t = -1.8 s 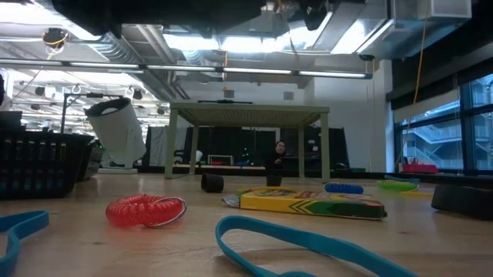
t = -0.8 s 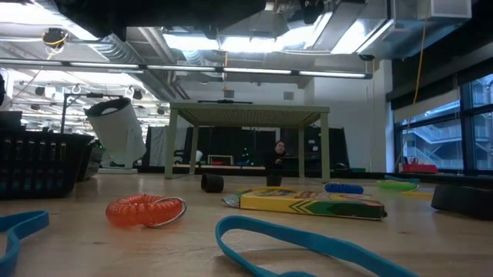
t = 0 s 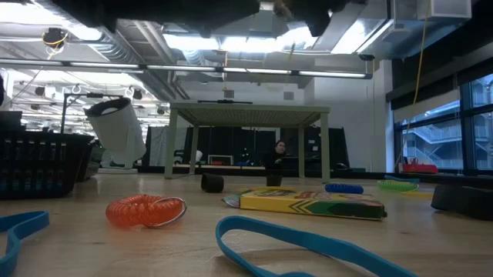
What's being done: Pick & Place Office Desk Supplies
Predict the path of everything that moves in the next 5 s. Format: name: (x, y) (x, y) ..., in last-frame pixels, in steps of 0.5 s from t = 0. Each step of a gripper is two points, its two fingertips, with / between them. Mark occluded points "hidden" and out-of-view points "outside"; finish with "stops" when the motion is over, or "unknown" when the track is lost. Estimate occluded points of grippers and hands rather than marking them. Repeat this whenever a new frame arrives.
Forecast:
yellow rubber band: (268, 48) (153, 65) (48, 104) (48, 98) (48, 93) (36, 144) (30, 181) stops
green spiral keychain: (398, 185) (398, 185) (398, 185) (398, 185) (398, 185) (398, 185) (398, 185) (398, 185) (394, 186) (389, 186) (362, 169)
robot's left gripper: (257, 7)/(257, 7) (162, 18)/(162, 18) (48, 61)/(48, 61) outside (50, 55)/(49, 55) (41, 58)/(28, 49) (50, 59)/(38, 50) (62, 59)/(51, 52) (67, 59)/(56, 52) (75, 59)/(65, 53) (112, 43)/(107, 39)
robot's right gripper: outside/(276, 14) (283, 23)/(282, 35) (288, 32)/(287, 44) (288, 32)/(287, 44) (288, 32)/(287, 44) (290, 35)/(289, 47) (320, 86)/(325, 92) (365, 142)/(369, 146) (379, 182)/(386, 182) (383, 195)/(387, 193) (368, 175)/(369, 175)

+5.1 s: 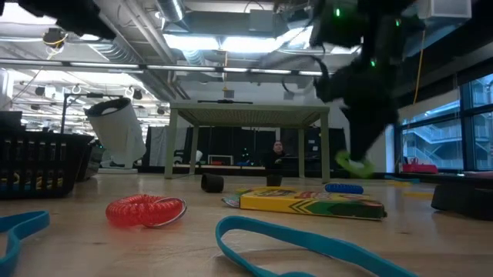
green spiral keychain: (354, 164) (246, 60) (239, 25) (235, 22) (232, 19) (229, 23) (204, 39) (147, 74) (89, 110) hidden hidden
robot's left gripper: (115, 33)/(108, 28) (170, 8)/outside (218, 20)/(216, 13) (234, 1)/outside (243, 21)/(238, 15) (239, 17)/(239, 16) (213, 57)/(212, 57) (116, 101)/(116, 100) (83, 118)/(84, 119) (85, 121)/(88, 122) (91, 116)/(95, 117)
robot's right gripper: (354, 160)/(354, 160) (249, 52)/(249, 53) (245, 21)/(244, 22) (242, 13)/(242, 14) (240, 6)/(239, 7) (242, 8)/(240, 12) (284, 27)/(282, 39) (311, 54)/(312, 60) (315, 62)/(317, 66) (321, 70)/(324, 71) (377, 107)/(385, 104)

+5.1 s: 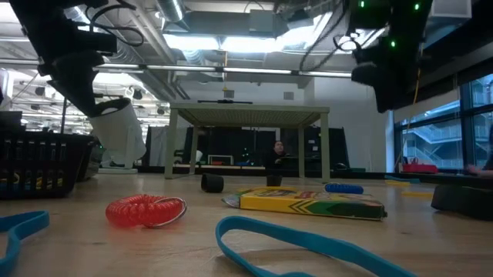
blue rubber band: (401, 179) (401, 179) (401, 179) (400, 179) (399, 179) (379, 159) (347, 125) (314, 91) (255, 52) (252, 13) (248, 7)
robot's left gripper: (91, 116)/(95, 117) (93, 115)/(96, 116) (93, 115)/(97, 116) (93, 115)/(97, 116) (94, 115)/(97, 116) (95, 115)/(98, 116) (146, 91)/(148, 90) (183, 49)/(185, 47) (206, 48)/(210, 44) (250, 9)/outside outside
robot's right gripper: (382, 112)/(390, 109) (378, 147)/(387, 145) (375, 166)/(386, 166) (380, 181)/(390, 180) (382, 181)/(386, 180) (384, 179)/(385, 179) (348, 143)/(349, 143) (306, 91)/(306, 91) (246, 40)/(246, 40) outside outside

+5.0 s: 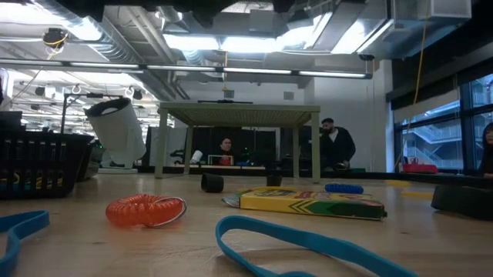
blue rubber band: (248, 7) (247, 7) (244, 22) (201, 75) (88, 111) (38, 115) (24, 129) (26, 171) (27, 179) stops
robot's left gripper: outside outside (254, 3)/(254, 3) (203, 79)/(203, 79) (89, 108)/(89, 108) (41, 106)/(40, 106) (17, 117)/(10, 113) (69, 119)/(61, 117) (104, 75)/(98, 70) stops
robot's right gripper: outside outside outside (290, 5)/(289, 21) (298, 30)/(298, 39) (298, 30)/(298, 38) (298, 30)/(298, 39) (309, 44)/(308, 51) (378, 126)/(382, 125) (391, 172)/(396, 169) (386, 181)/(393, 180)

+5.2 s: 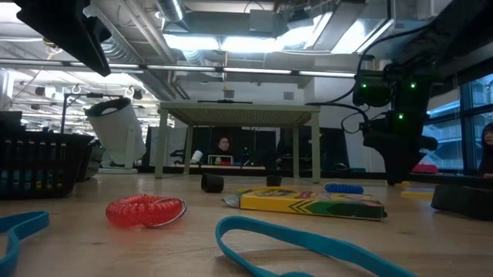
yellow rubber band: (398, 183) (398, 183) (398, 183) (393, 177) (367, 156) (335, 115) (320, 61) (303, 46) (285, 51) (270, 52) (267, 50)
robot's left gripper: (107, 74)/(100, 70) (107, 74)/(101, 70) (107, 74)/(101, 70) (111, 73)/(105, 70) (121, 71)/(117, 68) (129, 67)/(125, 66) (139, 60)/(138, 60) (159, 37)/(160, 36) (201, 27)/(206, 22) (253, 20)/(262, 17) (272, 26)/(279, 18)
robot's right gripper: (391, 184)/(398, 183) (389, 185)/(394, 185) (390, 185)/(391, 185) (384, 174)/(385, 174) (354, 128)/(354, 128) (332, 85)/(332, 85) (314, 22)/(314, 22) outside (279, 8)/(279, 8) (268, 11)/(268, 11) outside

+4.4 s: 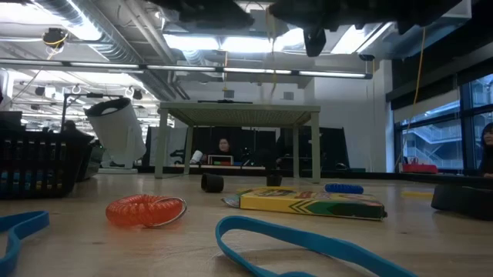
yellow rubber band: (270, 52) (267, 51) (264, 49) (246, 48) (203, 48) (160, 48) (93, 64) (33, 100) (27, 176) stops
robot's left gripper: (246, 24)/(254, 21) (269, 28)/(277, 22) (276, 19)/(280, 13) (278, 16)/(278, 16) (266, 41)/(266, 40) outside outside (37, 48)/(36, 47) (23, 74)/(13, 68) (94, 57)/(89, 54) (113, 55)/(110, 53)
robot's right gripper: (269, 11)/(269, 11) outside outside outside outside/(267, 9) (271, 1)/(268, 18) outside/(268, 14) outside/(268, 14) outside/(268, 14) (277, 18)/(274, 41) (328, 144)/(320, 151)

